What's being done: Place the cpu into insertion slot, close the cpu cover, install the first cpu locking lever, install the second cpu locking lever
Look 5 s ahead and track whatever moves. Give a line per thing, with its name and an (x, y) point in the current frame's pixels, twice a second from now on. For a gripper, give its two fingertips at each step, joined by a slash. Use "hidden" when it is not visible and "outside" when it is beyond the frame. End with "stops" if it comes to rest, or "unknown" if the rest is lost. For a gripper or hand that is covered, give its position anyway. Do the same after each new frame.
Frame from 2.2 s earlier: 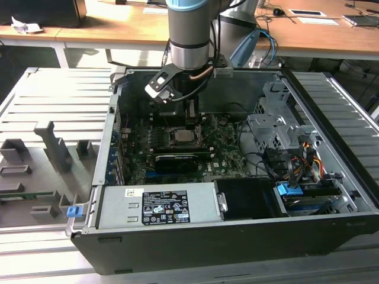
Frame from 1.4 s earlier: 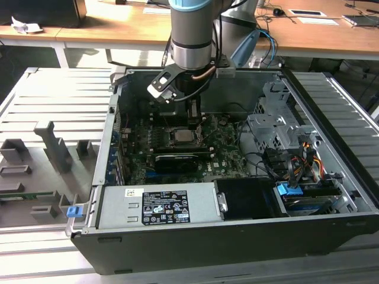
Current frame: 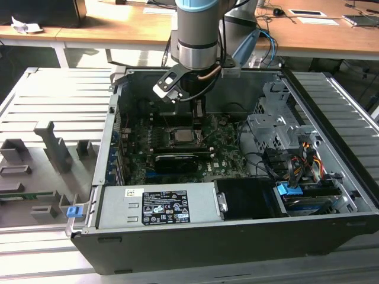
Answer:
gripper: (197, 130)/(197, 130) (199, 130)/(199, 130) (201, 130)/(201, 129) (203, 130)/(203, 129) (204, 130)/(204, 129) (204, 129)/(204, 129) (205, 129)/(205, 129) (205, 127)/(205, 127) (205, 125)/(205, 125) stops

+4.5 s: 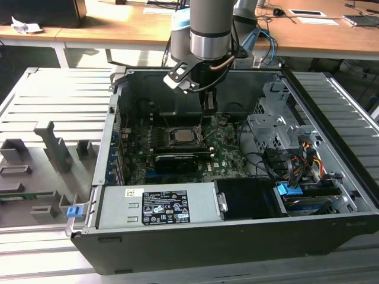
gripper: (206, 124)/(206, 123) (206, 123)/(206, 123) (206, 122)/(206, 122) (209, 121)/(209, 121) (212, 121)/(212, 121) (215, 121)/(215, 121) (216, 121)/(216, 121) (219, 121)/(218, 121) (223, 123)/(223, 123) (220, 124)/(220, 124) (219, 124)/(219, 124)

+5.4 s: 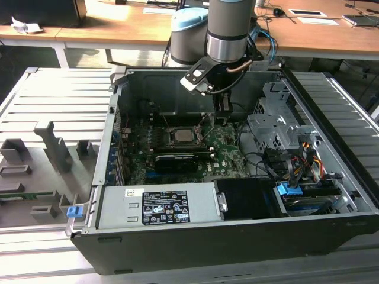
metal CPU socket cover: (205, 127) (205, 127) (204, 126) (203, 126) (201, 126) (199, 126) (194, 129) (185, 135) stops
metal CPU locking lever: (204, 120) (203, 119) (202, 119) (201, 118) (200, 118) (198, 118) (197, 119) (197, 119) (194, 120) (192, 121) (190, 122)
gripper: (218, 124)/(218, 124) (217, 124)/(217, 124) (216, 124)/(216, 124) (213, 125)/(213, 124) (211, 125)/(211, 125) (207, 125)/(207, 125) (204, 125)/(204, 125) (201, 127)/(201, 127) (196, 130)/(196, 130) (193, 131)/(193, 131) (188, 131)/(188, 131)

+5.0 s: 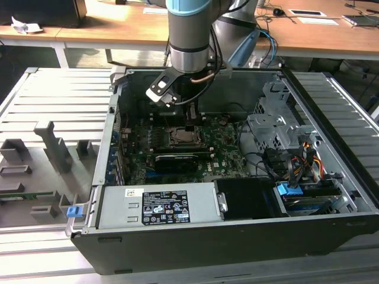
gripper: (188, 131)/(188, 131) (184, 131)/(184, 131) (183, 131)/(183, 131) (183, 131)/(183, 131) (183, 126)/(183, 125) (184, 120)/(184, 120) (184, 120)/(184, 119) (184, 119)/(184, 119) (183, 117)/(183, 117) (183, 114)/(183, 114) (182, 114)/(182, 114)

